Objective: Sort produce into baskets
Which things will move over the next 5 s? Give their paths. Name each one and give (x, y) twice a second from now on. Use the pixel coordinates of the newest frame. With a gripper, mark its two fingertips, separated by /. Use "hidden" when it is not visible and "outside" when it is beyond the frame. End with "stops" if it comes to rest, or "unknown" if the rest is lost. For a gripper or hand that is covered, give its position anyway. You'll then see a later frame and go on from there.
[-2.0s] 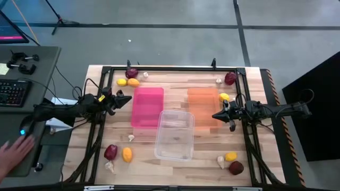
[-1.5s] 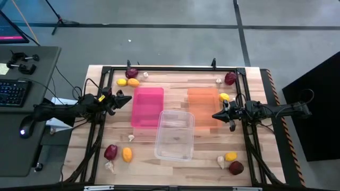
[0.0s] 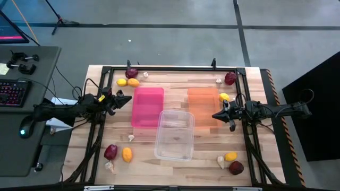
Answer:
yellow lemon: (122, 82) (122, 82) (122, 82) (122, 82) (122, 82) (122, 82) hidden hidden (122, 82) (122, 82) (129, 83)
robot's left gripper: (132, 98)/(132, 98) (132, 98)/(132, 98) (132, 98)/(132, 98) (118, 75)/(117, 75) (124, 72)/(124, 72) (119, 83)/(119, 83) (120, 84)/(123, 87) (117, 81)/(123, 88) (119, 80)/(123, 87) (118, 82)/(121, 88) (116, 75)/(121, 79)

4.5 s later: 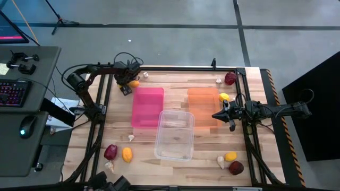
yellow lemon: (122, 82) (129, 83) (135, 83) (147, 107) (158, 111) stops
orange-yellow oval fruit: (127, 154) (127, 154) (127, 154) (127, 154) (127, 154) (127, 154) (127, 154) (127, 154) hidden (142, 118) (145, 118)
robot's left gripper: (118, 82)/(121, 88) (116, 75)/(121, 79) (135, 90)/(139, 93) (138, 95)/(144, 101) (136, 115)/(136, 124) (127, 147)/(119, 155) (130, 155)/(122, 161) (132, 150)/(124, 155) (131, 144)/(126, 149) (149, 103)/(149, 111) (146, 101)/(147, 111)

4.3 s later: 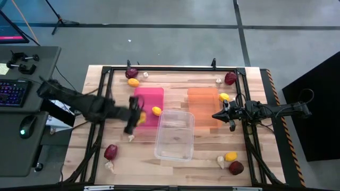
orange-yellow oval fruit: (141, 118) (144, 118) (146, 118) (149, 118) stops
robot's left gripper: (146, 112)/(145, 120) (146, 103)/(146, 113) (143, 96)/(143, 106) (142, 83)/(145, 92) (152, 69)/(156, 73) (143, 59)/(147, 63) (141, 59)/(144, 63) (138, 60)/(142, 65) stops
robot's right gripper: (212, 116)/(212, 116) (212, 116)/(212, 116) (212, 116)/(212, 116) (212, 116)/(212, 116) (212, 112)/(212, 112) (227, 82)/(227, 82) (201, 89)/(201, 89) (225, 135)/(230, 129) (231, 160)/(233, 149) (230, 160)/(230, 149) (231, 157)/(231, 148)

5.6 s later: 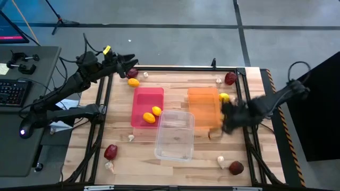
yellow lemon: hidden (176, 88) (154, 90) (153, 92) (147, 98) stops
orange-yellow oval fruit: (133, 82) (133, 82) (133, 82) (133, 82) (133, 82) (133, 82) (133, 82) (133, 82) (133, 82) (135, 80) (143, 80)
robot's left gripper: (135, 55)/(138, 60) (135, 53)/(137, 58) (135, 52)/(136, 57) (135, 52)/(136, 57) (136, 53)/(138, 57) (133, 68)/(141, 72) (131, 78)/(139, 82) (133, 77)/(138, 84) (130, 80)/(134, 87) (130, 76)/(133, 80) (141, 84)/(144, 89)
robot's right gripper: (221, 118)/(224, 113) (167, 90)/(170, 84) (149, 91)/(153, 87) (148, 90)/(154, 85) (155, 77)/(160, 72) (183, 77)/(193, 70) (190, 87)/(200, 80) (188, 90)/(197, 83) (187, 91)/(197, 85) (184, 92)/(194, 85) (184, 92)/(194, 85)

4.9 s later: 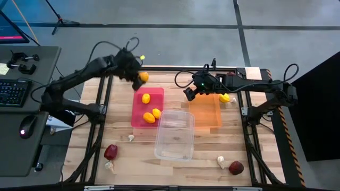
orange-yellow oval fruit: (143, 77) (142, 94) (147, 98) (150, 110) stops
yellow lemon: (224, 98) (224, 98) (224, 98) (224, 98) (224, 98) (224, 98) (224, 98) (224, 98) (225, 98) (226, 81) (188, 80)
robot's left gripper: (141, 77)/(144, 82) (140, 94)/(144, 99) (142, 90)/(148, 97) (146, 87)/(153, 94) (148, 86)/(155, 92) (149, 85)/(156, 91) (149, 83)/(157, 89) (150, 82)/(158, 88) (150, 82)/(158, 88) (152, 63)/(158, 69) (142, 63)/(149, 68)
robot's right gripper: (184, 91)/(193, 85) (185, 91)/(194, 83) (193, 96)/(202, 87) (213, 93)/(226, 87) (220, 95)/(232, 93) (223, 96)/(235, 96) (220, 96)/(232, 96) (219, 96)/(230, 96) (221, 97)/(228, 96) (224, 81)/(228, 80) (185, 79)/(188, 78)

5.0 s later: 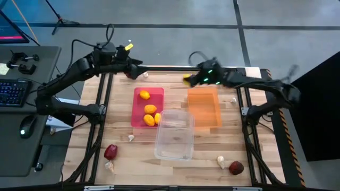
yellow lemon: (188, 80) (161, 89) (157, 94) (150, 99) (147, 101) (147, 101) (147, 101) (147, 101) hidden (147, 101) (147, 101)
white garlic bulb: (131, 138) (131, 138) (131, 138) (131, 138) hidden hidden hidden (133, 127) (157, 114) (170, 136) (171, 142)
robot's left gripper: (142, 63)/(149, 68) (138, 60)/(145, 64) (140, 58)/(146, 63) (145, 87)/(150, 95) (131, 129)/(139, 137) (128, 133)/(137, 142) (129, 134)/(135, 140) (129, 134)/(130, 135) (158, 107)/(158, 110) (179, 123)/(178, 131) (165, 115)/(167, 123)
robot's right gripper: (185, 79)/(188, 78) (158, 89)/(160, 87) (152, 88)/(156, 84) (162, 78)/(164, 71) (187, 72)/(192, 63) (189, 76)/(194, 68) (189, 76)/(193, 69) (188, 77)/(192, 70) (189, 77)/(188, 71) (200, 95)/(197, 86) (210, 133)/(207, 124)

